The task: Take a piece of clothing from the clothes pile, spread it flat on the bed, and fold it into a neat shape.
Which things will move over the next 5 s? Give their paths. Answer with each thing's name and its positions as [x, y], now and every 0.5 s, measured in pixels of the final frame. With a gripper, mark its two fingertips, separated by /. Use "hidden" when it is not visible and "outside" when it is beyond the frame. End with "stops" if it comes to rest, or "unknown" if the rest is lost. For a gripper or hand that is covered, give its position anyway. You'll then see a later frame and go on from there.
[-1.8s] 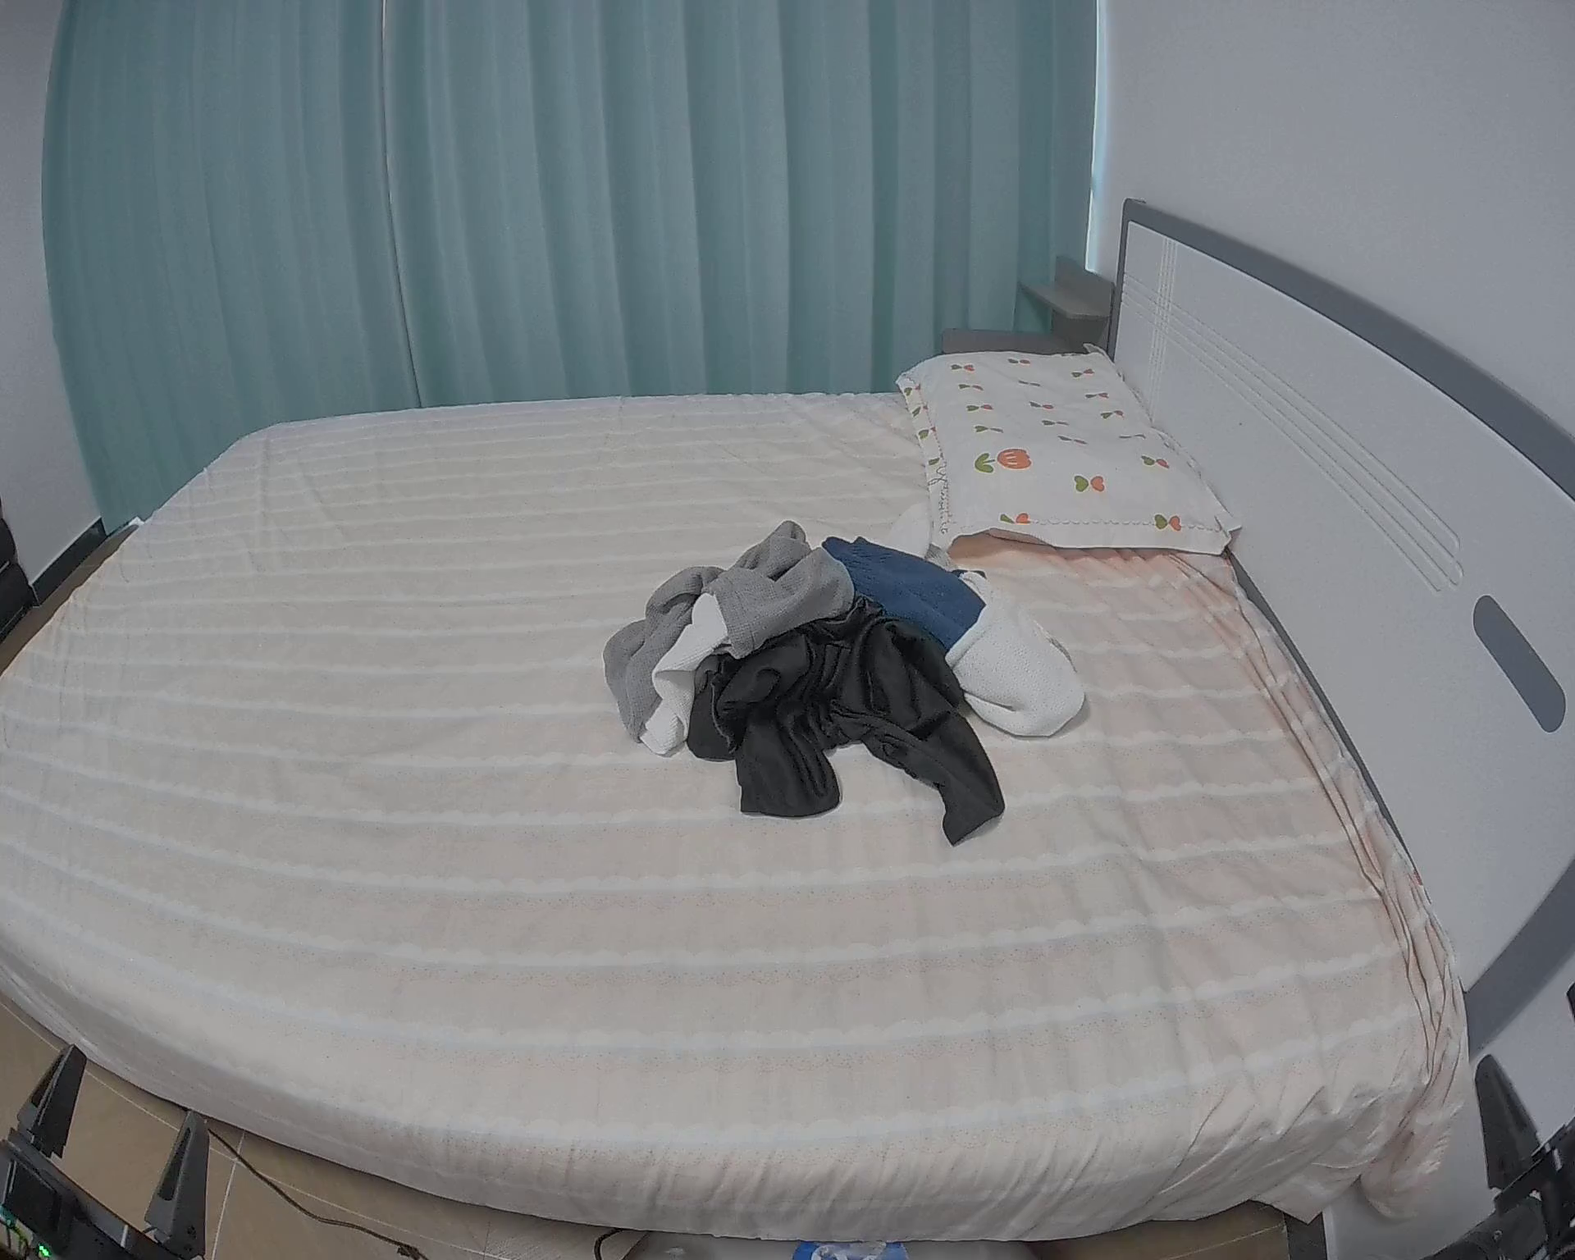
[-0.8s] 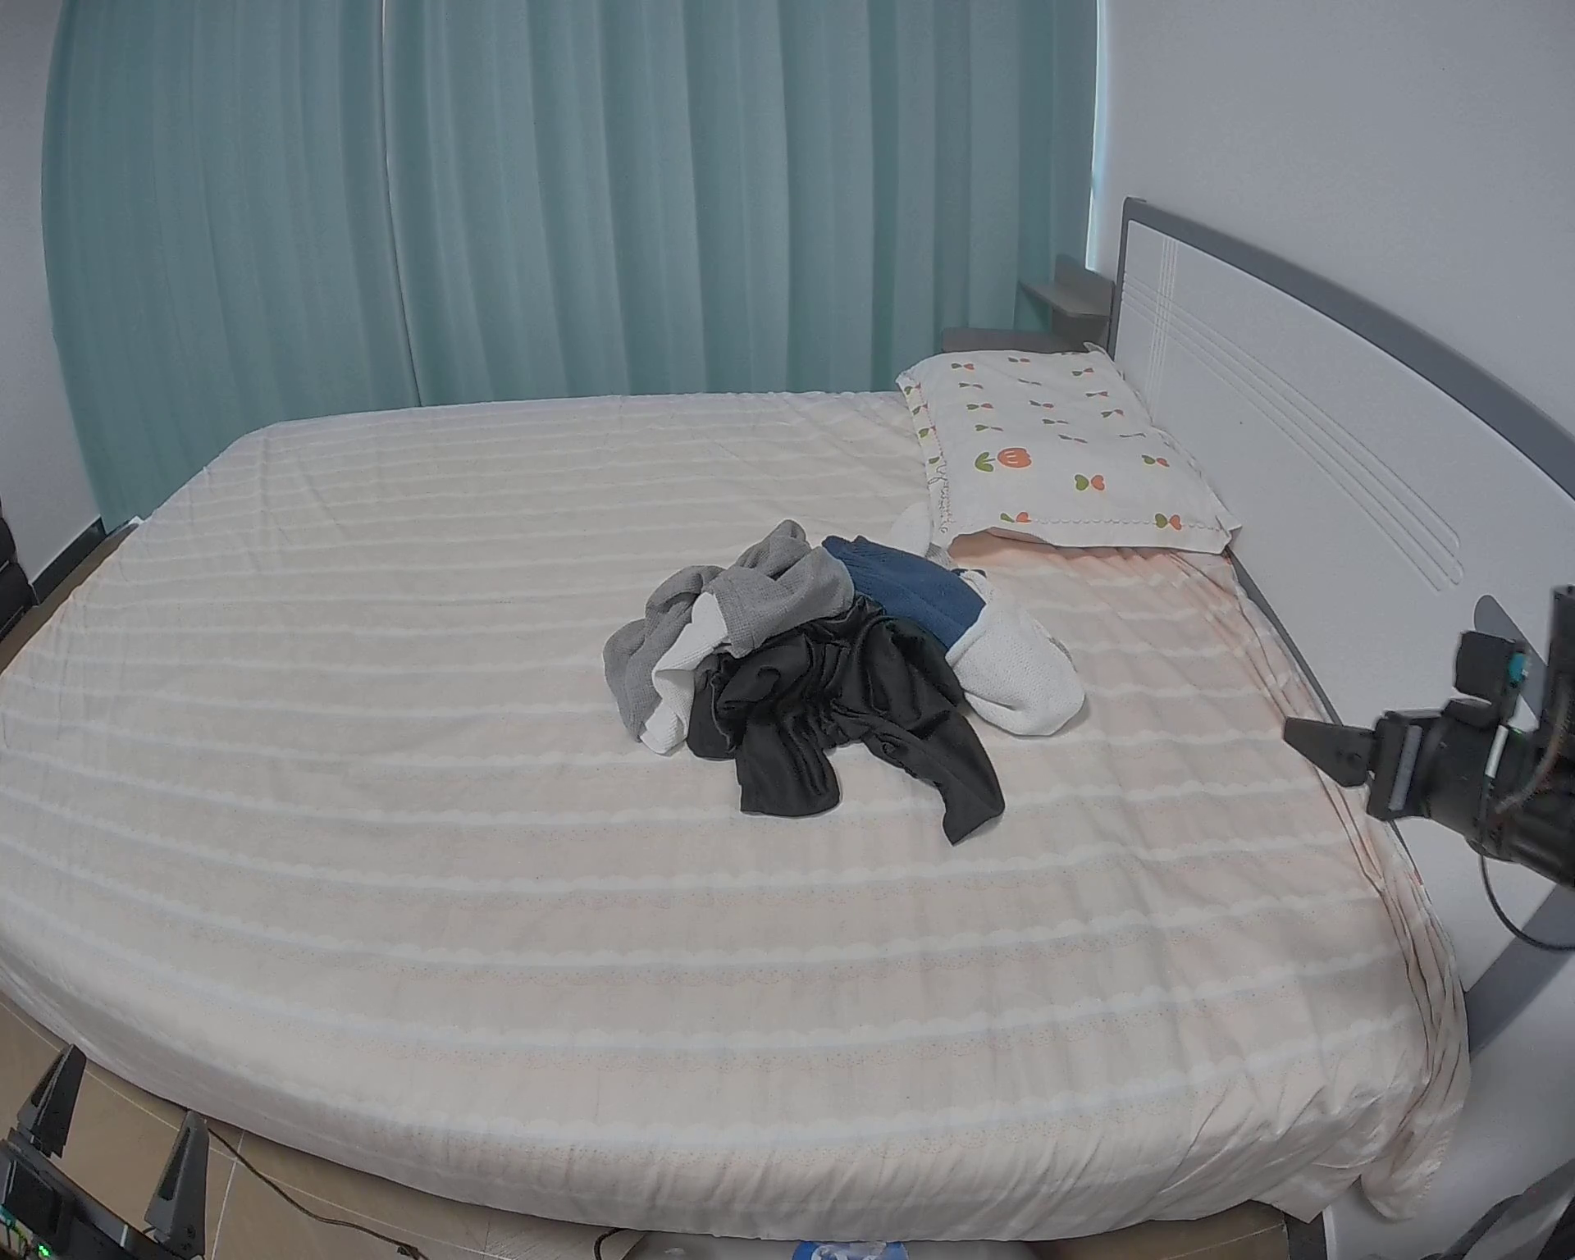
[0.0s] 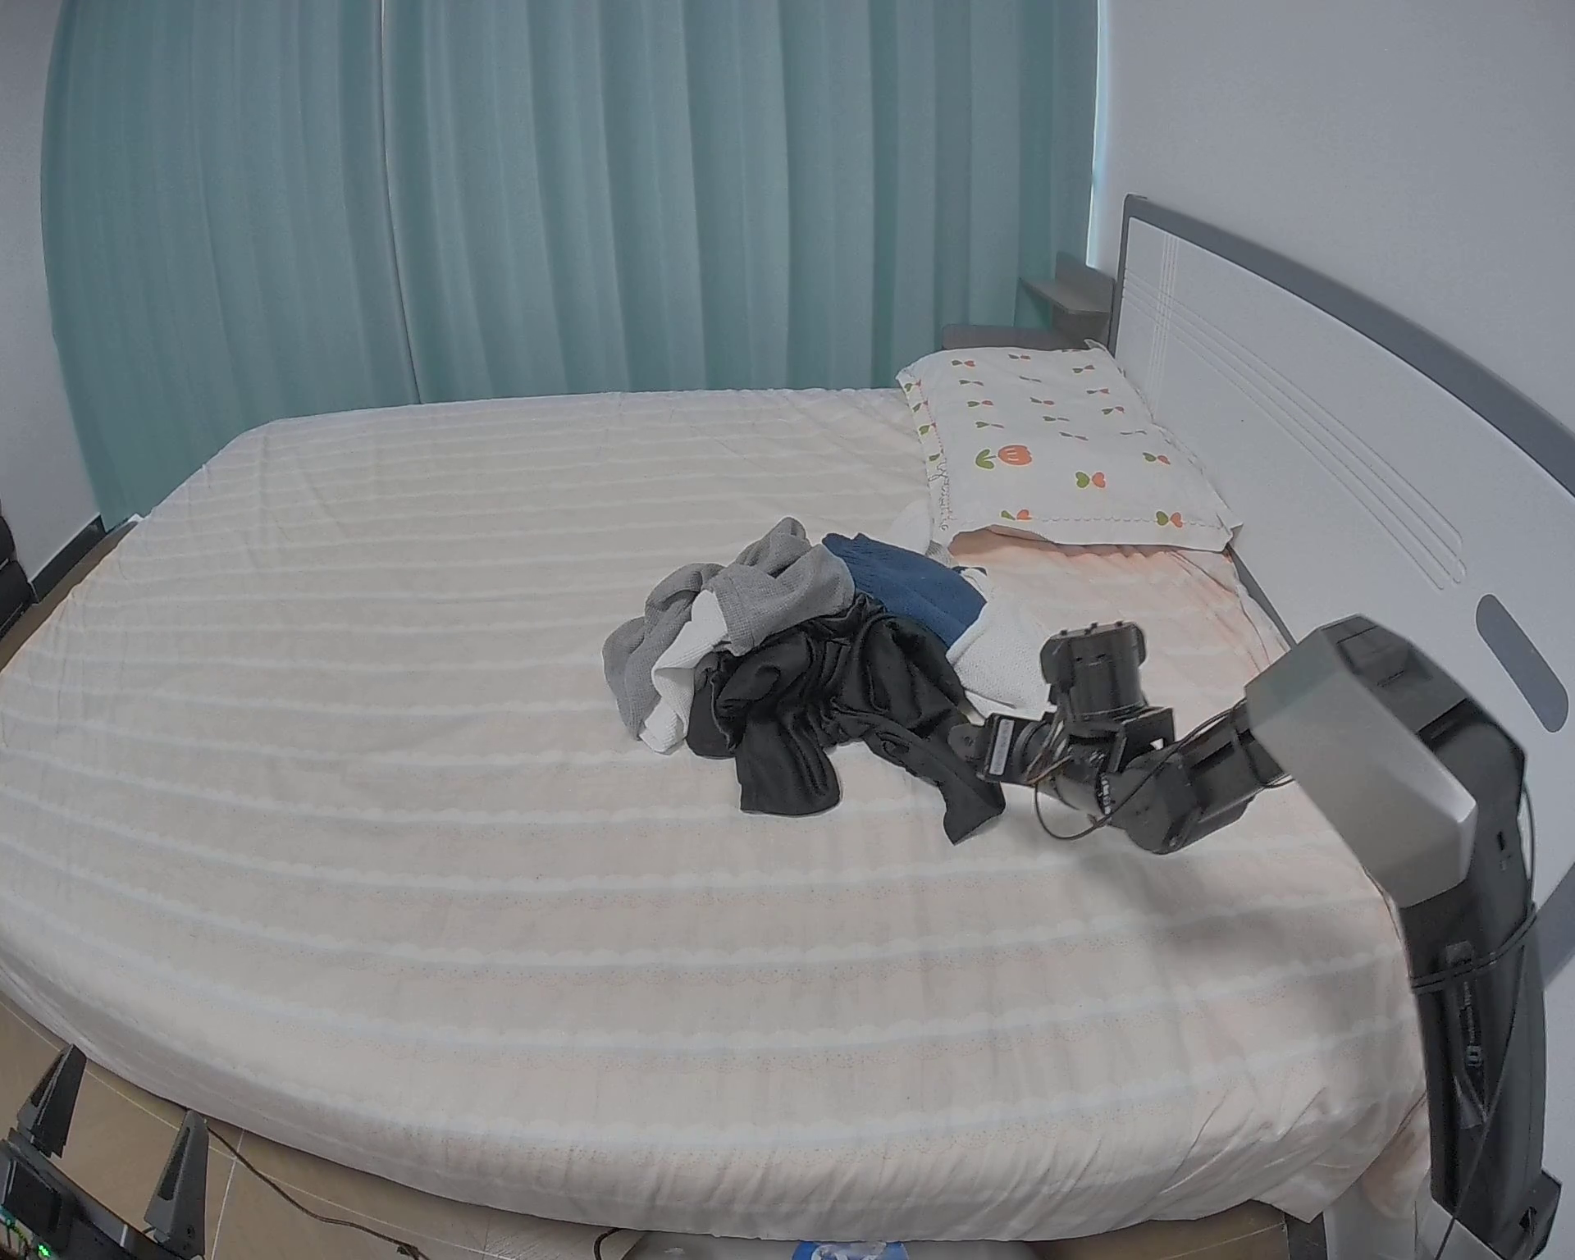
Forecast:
black T-shirt: [849, 716] [849, 716] [852, 716] [860, 727] [889, 775] [905, 783] [926, 779] [942, 762] [954, 748] [965, 733] [977, 774]
robot's left gripper: [79, 1049]/[193, 1114] [80, 1050]/[193, 1115] [80, 1050]/[193, 1114] [80, 1050]/[192, 1114] [16, 927]/[104, 985] [231, 827]/[344, 865] [571, 863]/[709, 887] [759, 850]/[889, 855] [765, 818]/[883, 809] [754, 805]/[861, 790] [792, 798]/[799, 795]
robot's right gripper: [962, 721]/[1057, 739] [922, 781]/[1005, 796] [977, 776]/[983, 778] [1019, 802]/[1025, 804] [1078, 838]/[1084, 840] [1093, 799]/[1099, 801] [1068, 689]/[1074, 692] [1026, 635]/[1032, 638] [1017, 616]/[1023, 618] [1069, 553]/[1075, 557] [1107, 591]/[1112, 594]

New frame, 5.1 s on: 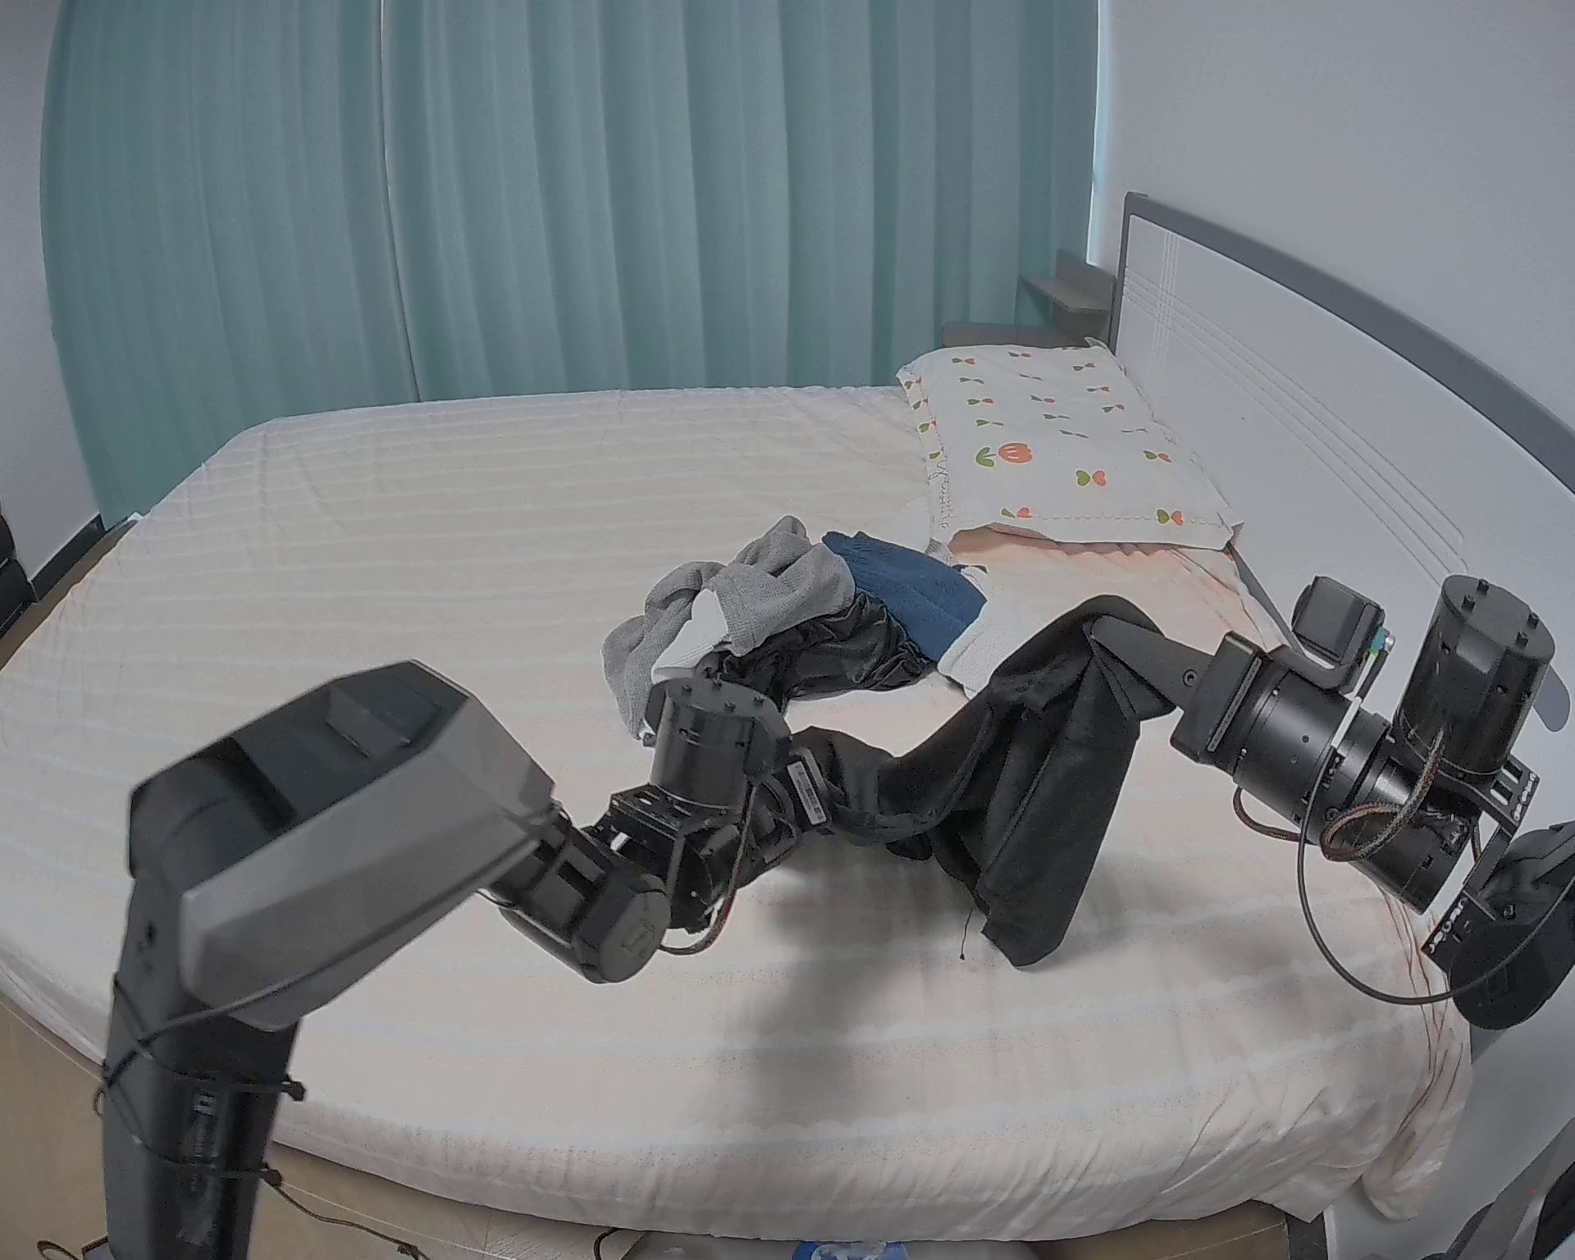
black T-shirt: [979, 787] [937, 833] [892, 851] [871, 854] [867, 843] [860, 820] [846, 808] [844, 820] [844, 828] [846, 832] [851, 847]
robot's left gripper: [782, 774]/[790, 771] [660, 790]/[668, 786] [617, 783]/[623, 777] [618, 794]/[624, 788] [605, 782]/[611, 776] [588, 763]/[594, 756] [548, 744]/[554, 737] [517, 738]/[522, 731] [510, 747]/[515, 740] stops
robot's right gripper: [1111, 611]/[1116, 614] [1144, 673]/[1148, 678] [1143, 696]/[1147, 700] [1136, 719]/[1140, 722] [1137, 718]/[1141, 721] [1139, 686]/[1144, 690] [1122, 644]/[1127, 649] [1088, 643]/[1093, 647] [1100, 644]/[1104, 648] [1103, 640]/[1107, 645] [1110, 661]/[1115, 665]

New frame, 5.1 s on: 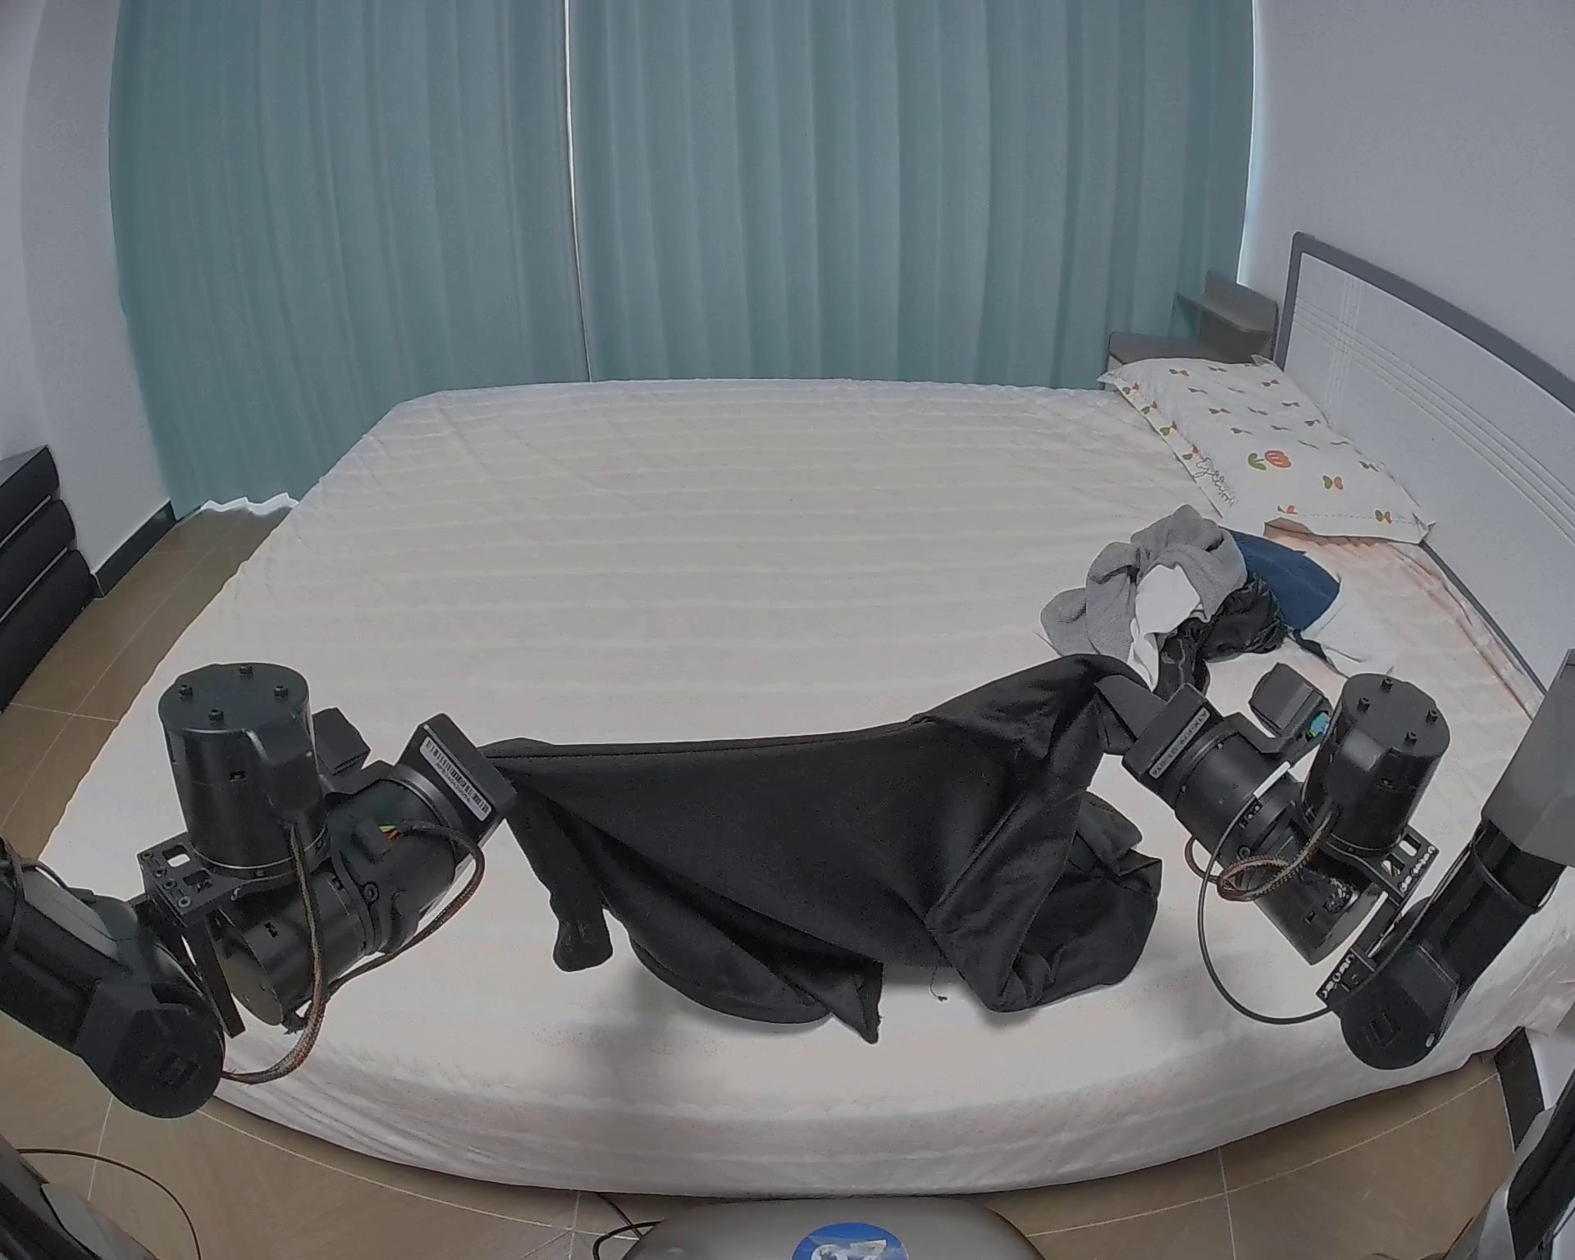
black T-shirt: [851, 849] [842, 837] [849, 751] [897, 636] [898, 662] [898, 787] [881, 876] [874, 906] stops
robot's left gripper: [521, 757]/[526, 750] [512, 773]/[518, 766] [481, 665]/[487, 657] [463, 493]/[468, 484] [569, 501]/[575, 494] [632, 592]/[637, 586] [643, 671]/[666, 647] [575, 731]/[646, 660] [544, 671]/[601, 586] [522, 701]/[595, 635] [525, 795]/[601, 731]
robot's right gripper: [1113, 666]/[1117, 670] [1154, 689]/[1159, 692] [1274, 507]/[1278, 512] [1351, 142]/[1356, 150] [1217, 285]/[1222, 290] [1141, 419]/[1147, 424] [1077, 555]/[1117, 580] [1078, 638]/[1154, 681] [1097, 700]/[1173, 743] [1104, 778]/[1178, 821] [1117, 842]/[1191, 883]

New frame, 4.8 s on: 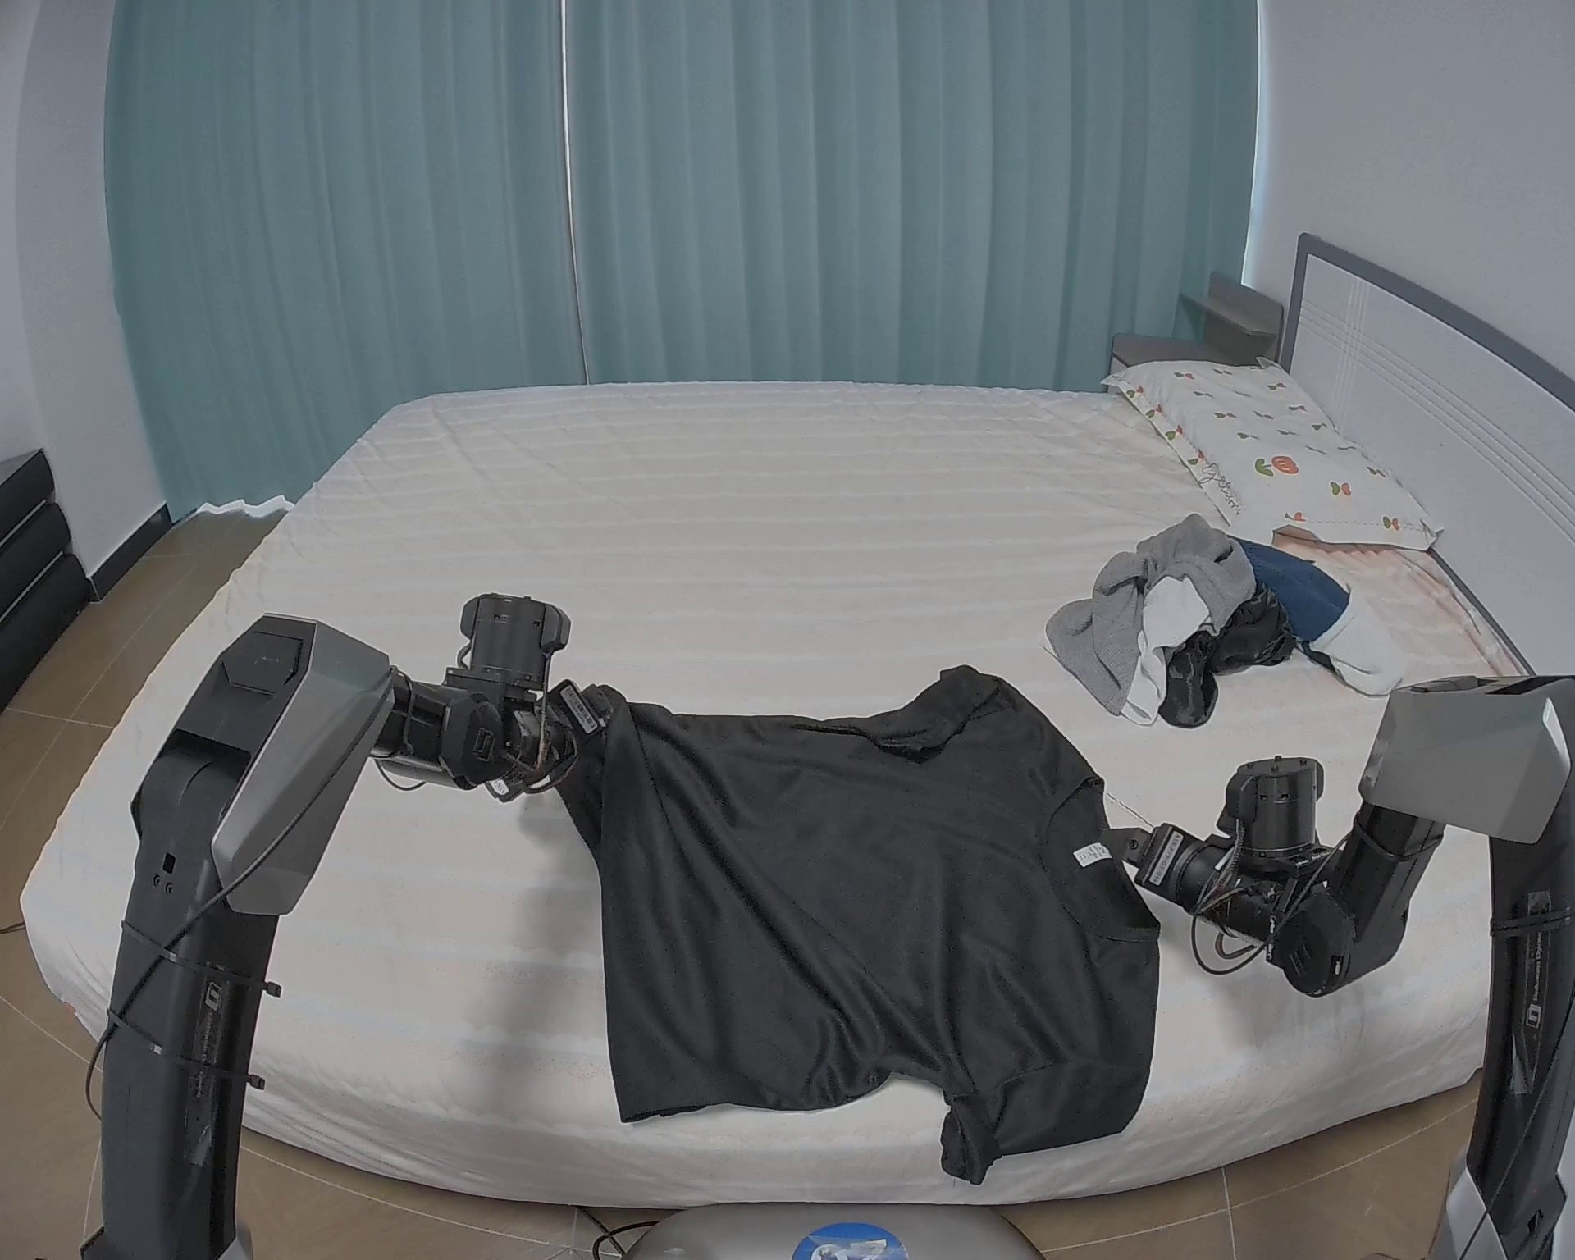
black T-shirt: [864, 911] [864, 911] [864, 911] [867, 908] [886, 897] [904, 888] [911, 886] [911, 886] [911, 886] [900, 870] [868, 842]
robot's left gripper: [522, 767]/[600, 709] [517, 839]/[590, 766] [527, 886]/[577, 789] [533, 919]/[583, 822] [535, 935]/[591, 842] [568, 945]/[637, 863] [593, 973]/[683, 909] [620, 975]/[687, 931] [634, 973]/[639, 970] [543, 920]/[547, 916] [434, 836]/[439, 832]
robot's right gripper: [1110, 826]/[1184, 867] [1123, 863]/[1193, 909] [1105, 868]/[1168, 923] [1159, 884]/[1162, 887] [1247, 827]/[1250, 831] [1289, 778]/[1292, 782] [1295, 778]/[1298, 781] [1288, 787]/[1291, 790] [1288, 787]/[1291, 790] [1286, 786]/[1289, 789] [1263, 765]/[1266, 768]

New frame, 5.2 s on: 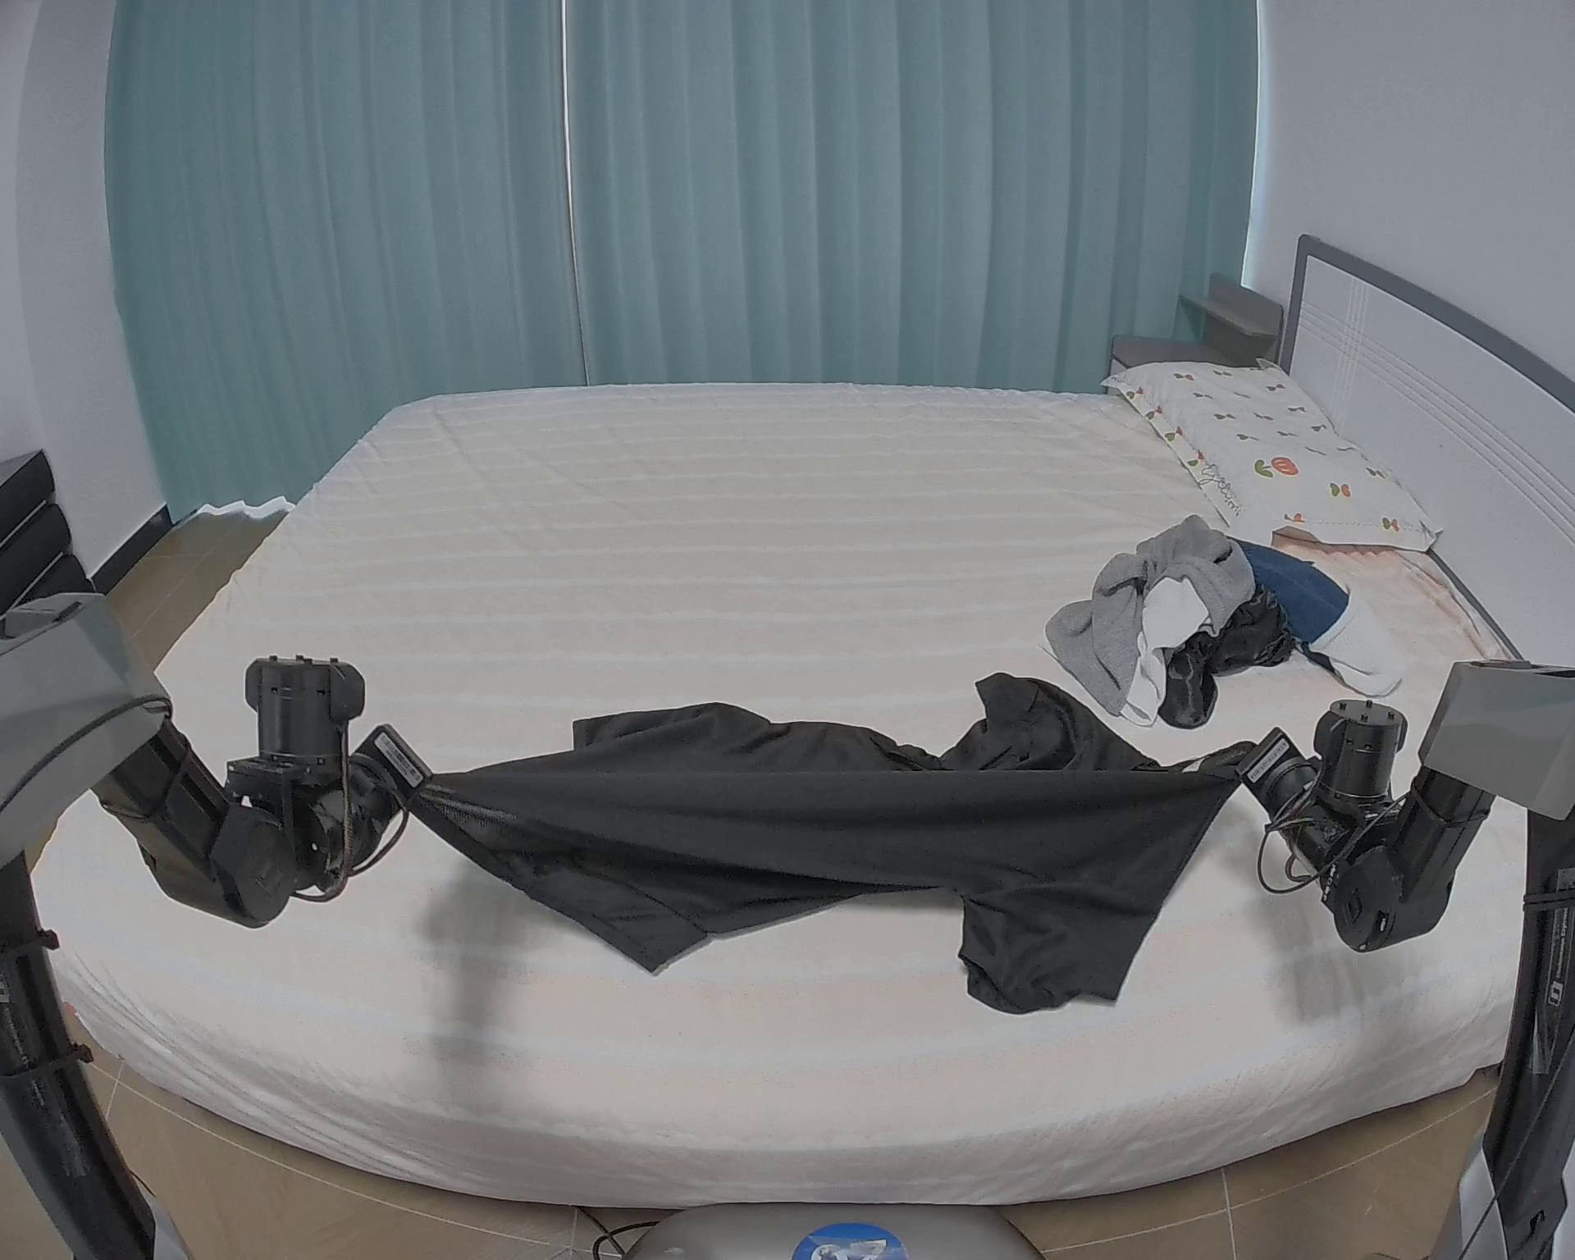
black T-shirt: [849, 827] [844, 820] [844, 824] [844, 824] [846, 824] [848, 824] [856, 824] [891, 822] [901, 824] [901, 829] [913, 831]
robot's left gripper: [393, 781]/[397, 776] [407, 770]/[410, 765] [479, 826]/[482, 822] [477, 836]/[480, 832] [458, 876]/[505, 788] [444, 857]/[486, 765] [491, 892]/[547, 804] [579, 969]/[662, 898] [592, 962]/[674, 892] [587, 955]/[672, 897] [550, 888]/[554, 885]
robot's right gripper: [1266, 748]/[1268, 751] [1252, 762]/[1255, 765] [1205, 767]/[1257, 827] [1125, 839]/[1188, 885] [1039, 908]/[1109, 940] [1071, 941]/[1074, 943] [1186, 852]/[1189, 855] [1307, 711]/[1309, 715] [1320, 704]/[1322, 708] [1310, 716]/[1312, 720] [1299, 737]/[1301, 740]

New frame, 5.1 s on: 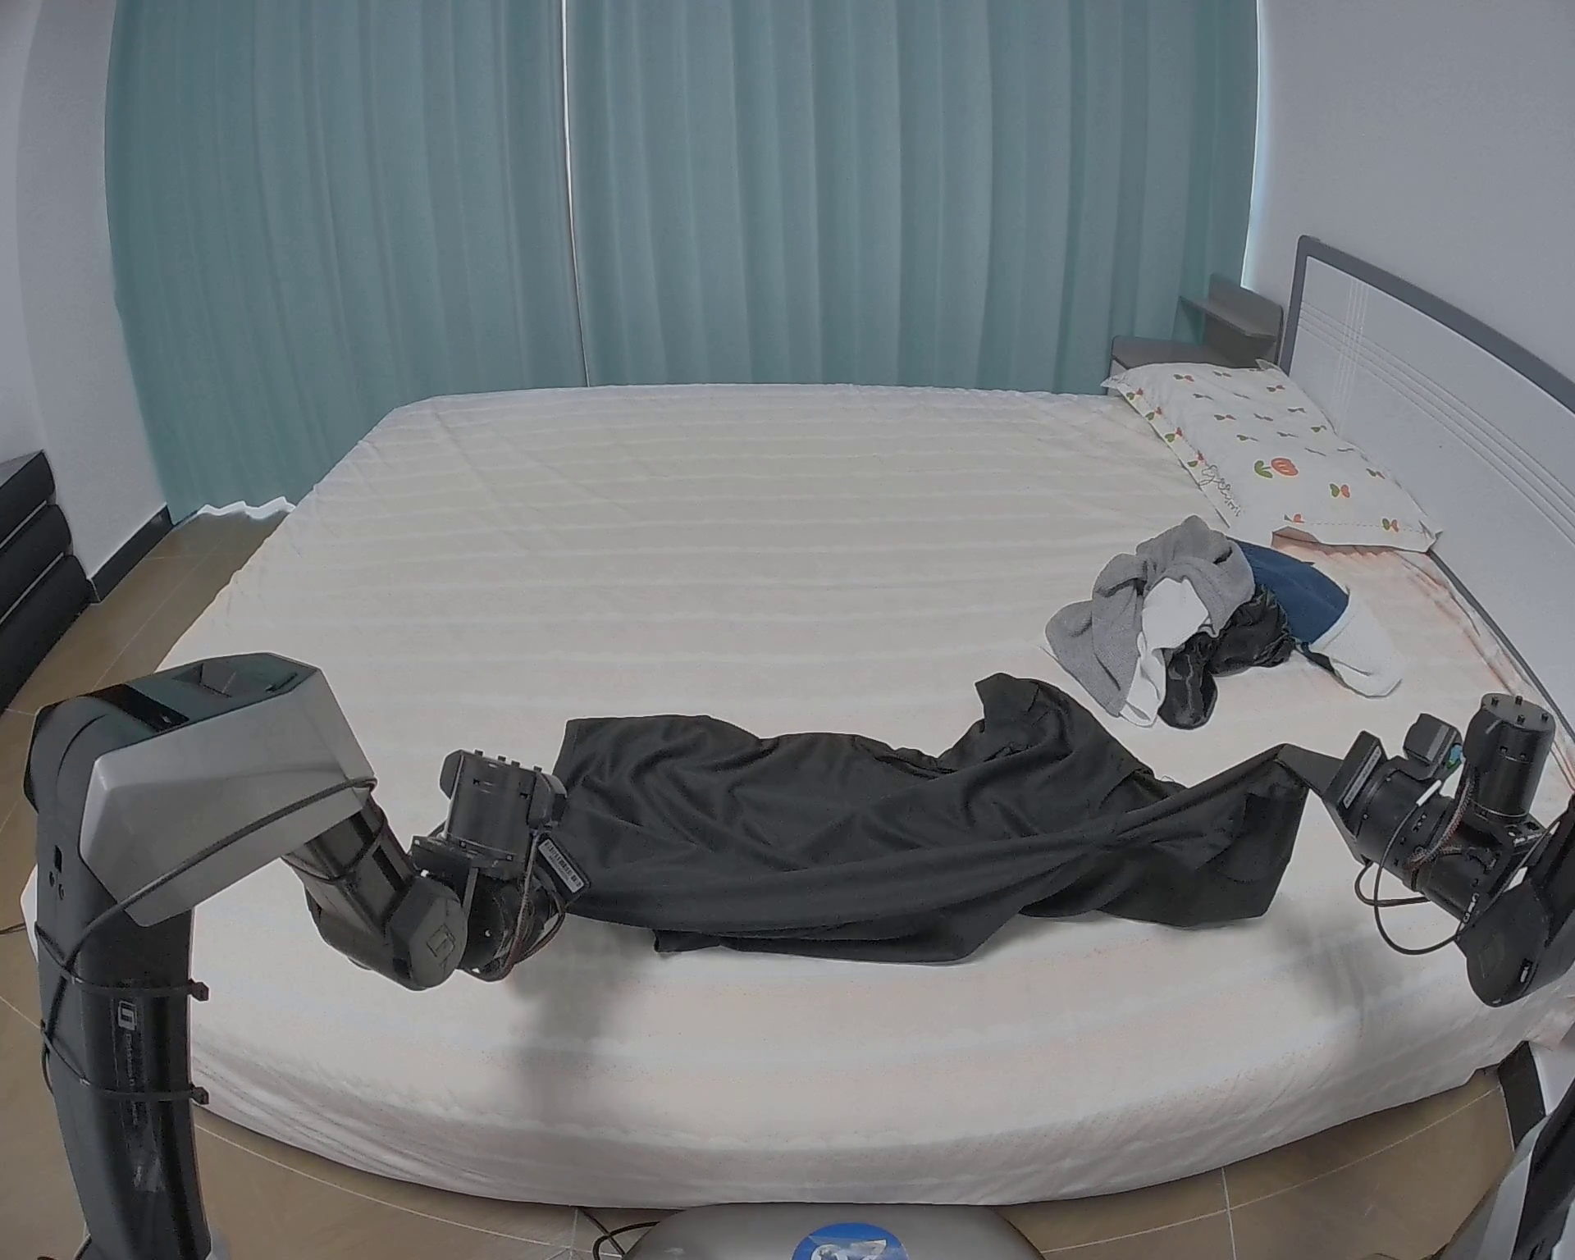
black T-shirt: [916, 832] [916, 680] [835, 669] [801, 760] [812, 893] [810, 903] [807, 908] [816, 912] [825, 915] [832, 922] [832, 940]
robot's left gripper: [543, 889]/[547, 885] [500, 669]/[503, 664] [368, 435]/[370, 428] [408, 711]/[412, 706] [445, 918]/[449, 914] [435, 992]/[440, 989] [384, 1024]/[473, 987] [381, 964]/[462, 904] [379, 942]/[451, 872] [394, 926]/[454, 842] [405, 858]/[458, 773]
robot's right gripper: [1289, 744]/[1292, 747] [1299, 519]/[1301, 523] [1340, 446]/[1342, 450] [1266, 781]/[1267, 784] [1201, 943]/[1203, 944] [1182, 1004]/[1185, 1004] [1164, 1007]/[1230, 1013] [1190, 895]/[1259, 925] [1182, 873]/[1246, 915] [1174, 859]/[1232, 911] [1153, 866]/[1209, 923]

